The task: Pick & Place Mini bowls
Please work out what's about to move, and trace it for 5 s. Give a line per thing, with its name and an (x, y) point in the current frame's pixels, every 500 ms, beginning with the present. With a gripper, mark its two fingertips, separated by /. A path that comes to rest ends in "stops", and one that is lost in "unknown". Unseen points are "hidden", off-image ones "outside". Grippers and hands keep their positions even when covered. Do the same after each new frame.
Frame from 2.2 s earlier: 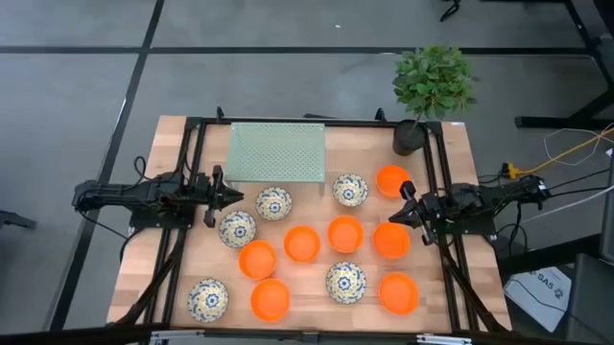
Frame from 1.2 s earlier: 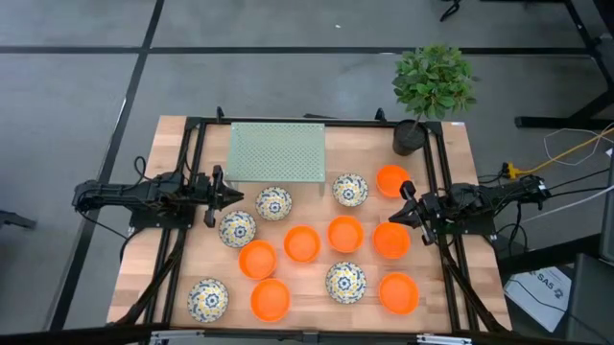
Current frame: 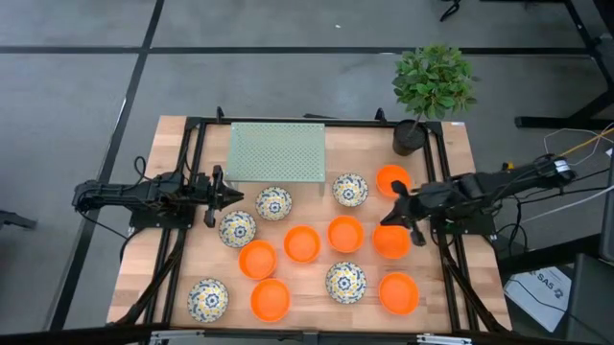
robot's right gripper: (379, 224)/(379, 223) (352, 233)/(351, 232) (346, 224)/(346, 223) (376, 208)/(377, 207) (390, 197)/(391, 196) (385, 198)/(389, 194) (384, 196)/(393, 188) (384, 197)/(391, 189) (387, 192)/(387, 192) (383, 189)/(384, 188) (362, 170)/(362, 170)

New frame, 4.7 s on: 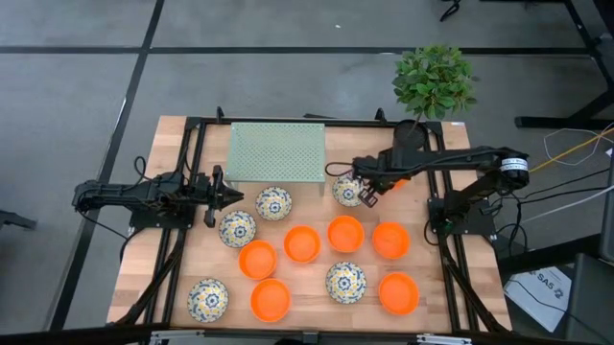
orange mini bowl: (390, 173) hidden (324, 130) (305, 131) (299, 137) (304, 137) (305, 139) stops
robot's right gripper: (377, 183)/(377, 183) (350, 160)/(350, 160) (330, 146)/(330, 146) (313, 148)/(313, 148) (305, 157)/(305, 157) (313, 153)/(313, 153) (315, 154)/(314, 152) (314, 152)/(314, 150) (313, 179)/(312, 176) (326, 204)/(326, 201) (345, 229)/(346, 226)

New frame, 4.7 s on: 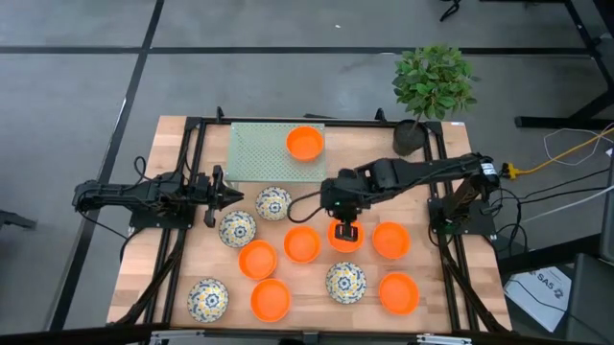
orange mini bowl: (391, 240) (391, 240) hidden hidden hidden (391, 240) (391, 240) (390, 238) (387, 235) (376, 219) (356, 182)
robot's right gripper: (334, 215)/(334, 212) (349, 237)/(350, 235) (367, 251)/(368, 248) (371, 253)/(375, 247) (374, 254)/(381, 245) (374, 258)/(380, 249) (375, 257)/(381, 249) (380, 256)/(381, 256) (379, 255)/(379, 255) (369, 236)/(369, 236) (350, 196)/(350, 196)

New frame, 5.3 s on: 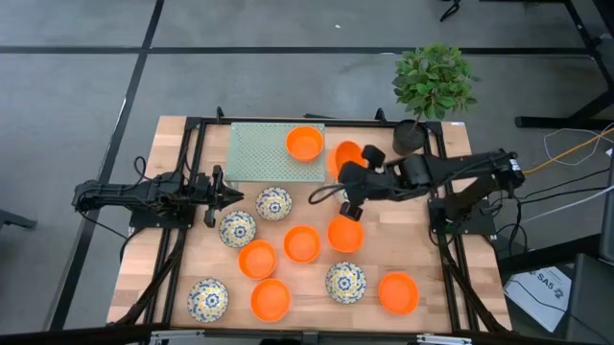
orange mini bowl: (345, 161) (325, 144) (315, 136) (306, 137) (303, 136) (306, 132) stops
robot's right gripper: (341, 178)/(341, 178) (321, 164)/(322, 164) (314, 157)/(314, 157) (309, 158)/(309, 157) (310, 152)/(309, 151) (312, 148)/(311, 148) (314, 150)/(314, 150) (314, 152)/(313, 150) (317, 145)/(316, 143) (318, 147)/(317, 142) (319, 142)/(318, 136)

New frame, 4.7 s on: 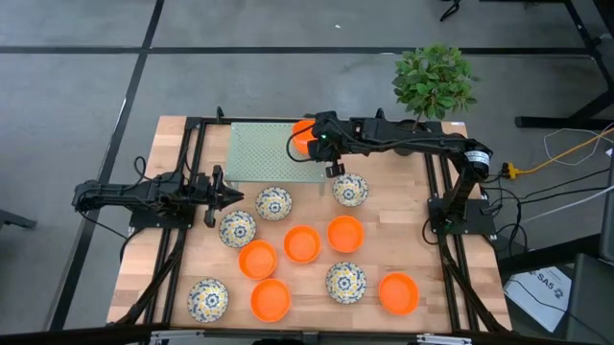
robot's right gripper: (318, 147)/(317, 140) (318, 142)/(317, 140) (316, 149)/(316, 147) (315, 184)/(315, 184) (333, 242)/(333, 239) (356, 276)/(357, 274) (364, 310)/(366, 308) (373, 324)/(377, 319) (381, 320)/(387, 311) (382, 314)/(388, 307) (383, 312)/(388, 305)

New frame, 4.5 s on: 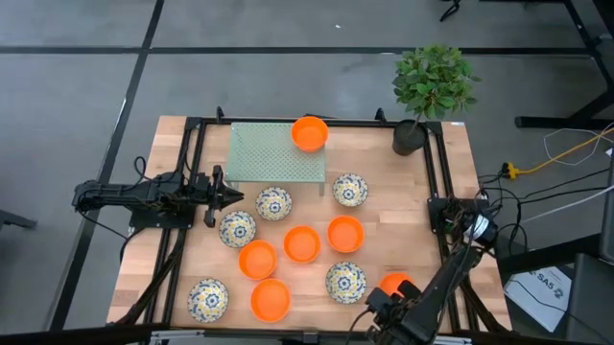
orange mini bowl: (398, 292) (397, 294) (397, 297) (389, 289) (360, 255) (324, 200) (311, 141) (309, 110) (311, 111) (311, 120) (309, 124)
robot's right gripper: (382, 314)/(388, 307) (383, 312)/(388, 305) (385, 312)/(386, 311) (381, 308)/(381, 308) (349, 280)/(349, 280) (310, 215)/(310, 215) (304, 162)/(304, 161) (307, 123)/(307, 123) (308, 127)/(308, 127) (312, 137)/(312, 136) (309, 141)/(309, 140)

